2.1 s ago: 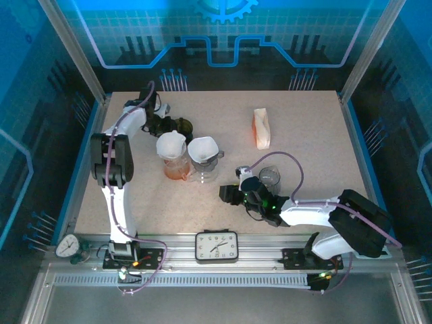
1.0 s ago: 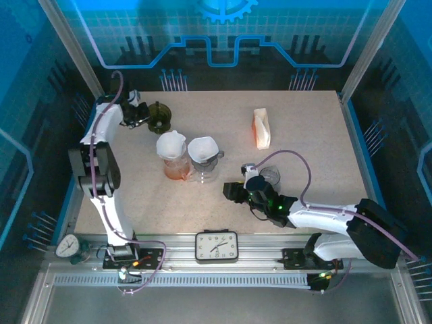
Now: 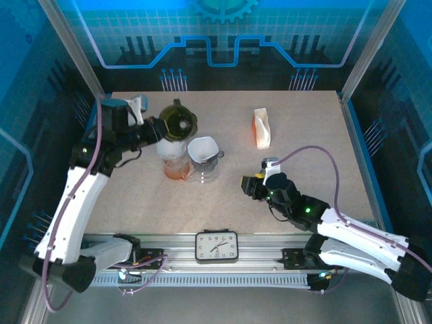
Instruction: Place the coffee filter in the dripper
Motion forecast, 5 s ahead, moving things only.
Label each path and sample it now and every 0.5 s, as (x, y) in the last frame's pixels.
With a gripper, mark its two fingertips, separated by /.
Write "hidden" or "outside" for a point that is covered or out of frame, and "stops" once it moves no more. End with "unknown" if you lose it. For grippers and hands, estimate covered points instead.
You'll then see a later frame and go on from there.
dark green dripper: (178, 122) (198, 175) (210, 192) (211, 191) (209, 189) (217, 188) (230, 185) (237, 181) stops
gray glass carafe: (267, 183) (267, 183) (267, 183) (259, 187) (241, 194) (235, 193) stops
robot's left gripper: (165, 126)/(167, 126) (185, 175)/(187, 175) (200, 194)/(202, 194) (199, 193)/(200, 193) (197, 190)/(199, 189) (200, 191)/(202, 191) (222, 182)/(223, 182) (224, 180)/(226, 180) (222, 181)/(225, 181) (216, 179)/(232, 178) (211, 159)/(231, 159)
robot's right gripper: (245, 177)/(256, 175) (271, 175)/(284, 177) (273, 177)/(284, 179) (268, 180)/(272, 180) (248, 185)/(251, 185) (241, 181)/(252, 179) (265, 177)/(279, 176) (269, 181)/(283, 181) (270, 182)/(284, 182) (269, 182)/(284, 182) (266, 168)/(282, 169)

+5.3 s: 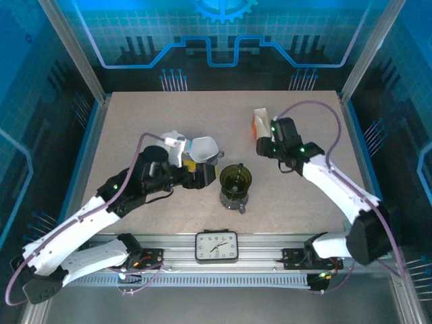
white paper coffee filter: (263, 128) (263, 128) (263, 128) (262, 129) (261, 130) (270, 142) (279, 146) (261, 166) (250, 173) (244, 174) (240, 174)
robot's left gripper: (198, 164)/(217, 168) (187, 169)/(207, 174) (188, 169)/(208, 173) (187, 169)/(208, 173) (187, 169)/(208, 172) (187, 170)/(208, 172) (187, 169)/(207, 172) (186, 170)/(206, 172) (187, 171)/(207, 173) (189, 171)/(208, 174) (205, 174)/(223, 178)
robot's right gripper: (261, 145)/(275, 146) (262, 123)/(271, 123) (261, 124)/(268, 123) (262, 125)/(265, 125) (265, 130)/(265, 130) (274, 135)/(275, 135) (285, 142)/(286, 142) (269, 158)/(269, 158) (255, 166)/(255, 166) (250, 164)/(250, 164) (245, 168)/(245, 168)

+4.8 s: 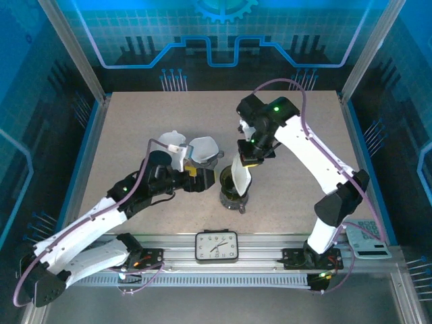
white paper coffee filter: (240, 174) (239, 174) (237, 174) (233, 174) stops
robot's left gripper: (198, 171)/(216, 174) (211, 177)/(227, 181) (218, 172)/(232, 175) (218, 174)/(231, 176) (207, 170)/(223, 172) (196, 169)/(215, 172) (197, 170)/(216, 173) (201, 173)/(220, 176) (207, 177)/(225, 179) (210, 179)/(227, 180) (213, 178)/(225, 178)
robot's right gripper: (246, 166)/(246, 166) (243, 167)/(244, 167) (241, 166)/(244, 166) (239, 171)/(252, 168) (231, 172)/(246, 168) (230, 169)/(238, 167) (238, 168)/(238, 168) (243, 171)/(244, 171) (244, 173)/(244, 173) stops

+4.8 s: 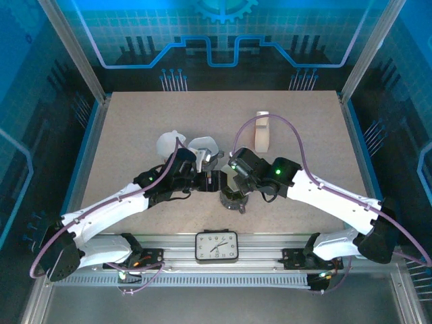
robot's left gripper: (211, 179)/(227, 180) (215, 179)/(224, 179) (215, 179)/(225, 180) (216, 181)/(226, 181) (213, 180)/(226, 180) (215, 178)/(226, 177) stops
robot's right gripper: (245, 177)/(245, 176) (244, 176)/(245, 176) (241, 170)/(257, 164) (238, 176)/(254, 170) (237, 178)/(254, 171) stops

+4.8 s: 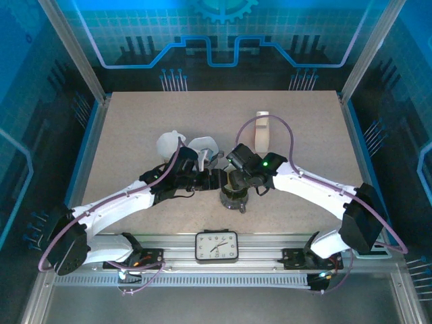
robot's left gripper: (217, 181)/(228, 179) (220, 180)/(226, 179) (219, 181)/(226, 180) (220, 181)/(225, 180) (220, 181)/(225, 180) (220, 180)/(225, 180) (216, 179)/(228, 178) (212, 175)/(225, 173) (165, 148)/(183, 141) (129, 151)/(133, 145) (151, 164)/(151, 164)
robot's right gripper: (237, 180)/(254, 174) (237, 180)/(254, 174) (237, 180)/(254, 174) (237, 180)/(254, 174) (246, 171)/(264, 167) (248, 173)/(266, 169) (249, 166)/(268, 162) (250, 165)/(269, 162) (253, 166)/(272, 162) (255, 169)/(275, 164) (258, 168)/(277, 163)

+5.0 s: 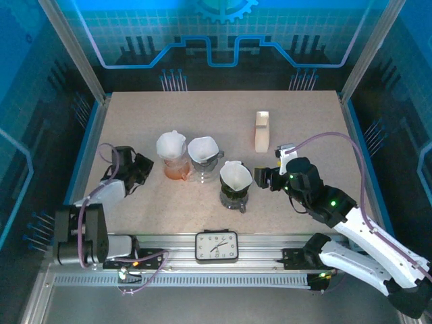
robot's left gripper: (151, 164)/(151, 164) (162, 167)/(163, 167) (168, 166)/(168, 166) (141, 157)/(150, 143) (122, 153)/(144, 144) (127, 155)/(150, 150) (135, 150)/(157, 147) (135, 154)/(157, 151) stops
robot's right gripper: (258, 168)/(277, 163) (259, 168)/(278, 163) (258, 169)/(278, 165) (259, 169)/(283, 165) (261, 167)/(287, 163) (263, 167)/(288, 163) (267, 164)/(293, 163) (272, 159)/(299, 160) (292, 149)/(318, 151) (289, 151)/(313, 152) (283, 148)/(307, 147)

